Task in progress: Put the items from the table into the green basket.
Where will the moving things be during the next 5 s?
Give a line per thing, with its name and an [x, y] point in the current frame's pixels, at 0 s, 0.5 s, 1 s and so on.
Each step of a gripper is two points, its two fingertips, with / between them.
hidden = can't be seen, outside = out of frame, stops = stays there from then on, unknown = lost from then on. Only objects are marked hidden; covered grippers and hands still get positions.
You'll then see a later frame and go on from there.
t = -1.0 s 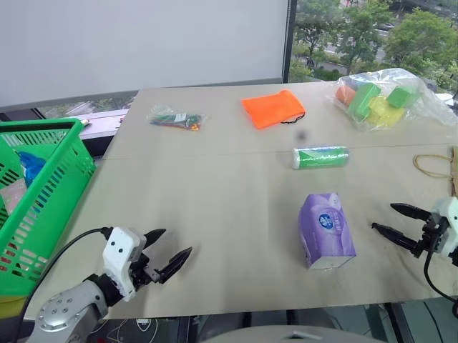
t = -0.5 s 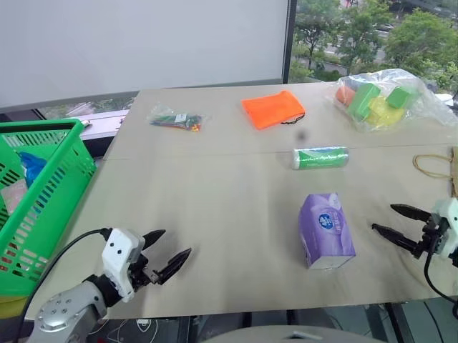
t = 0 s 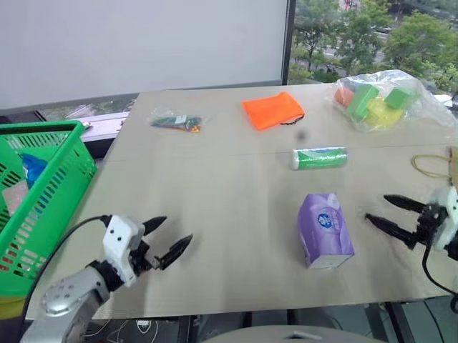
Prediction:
purple tissue pack: [326, 230] [316, 228] [309, 211] [300, 191] [269, 164] [249, 155] hidden hidden hidden hidden hidden
green and blue wrapped roll: [321, 158] [307, 159] [307, 159] [307, 159] [300, 159] [295, 158] [301, 161] [311, 163] [314, 163] [301, 161] [279, 158]
left gripper: [167, 217]/[192, 234] [189, 194]/[198, 234] [196, 191]/[208, 221] [204, 183]/[220, 201] [219, 174]/[231, 179] [225, 160]/[232, 163] outside outside [67, 114]/[102, 126] [262, 141]/[273, 165] [270, 149]/[281, 174]
right gripper: [384, 197]/[366, 215] [345, 217]/[329, 235] [331, 209]/[319, 223] [318, 195]/[309, 205] [294, 175]/[285, 187] [278, 169]/[268, 184] [283, 149]/[272, 177] [280, 139]/[272, 173] [292, 136]/[283, 172] [336, 155]/[316, 179] [354, 169]/[328, 191]

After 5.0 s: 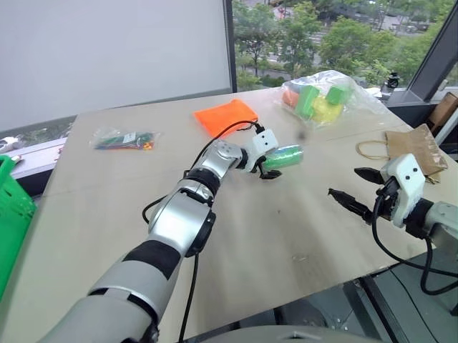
green and blue wrapped roll: [279, 158] [271, 160] [265, 160] [263, 160] [267, 165] [268, 169] [268, 169] [268, 169] [213, 145] [120, 106] [24, 143]
left gripper: [270, 149]/[281, 174] [261, 151]/[272, 166] [256, 152]/[266, 164] [258, 151]/[265, 168] [266, 153]/[273, 172] [275, 150]/[280, 166] [265, 158]/[272, 179] [261, 159]/[268, 177] [205, 140]/[215, 153] [111, 109]/[126, 116] [10, 148]/[34, 150]
right gripper: [354, 169]/[328, 191] [356, 164]/[329, 184] [355, 161]/[328, 181] [354, 162]/[326, 183] [354, 163]/[327, 183] [353, 162]/[326, 183] [352, 165]/[326, 184] [353, 174]/[327, 192] [332, 156]/[311, 177] [299, 126]/[286, 153] [271, 121]/[263, 152]

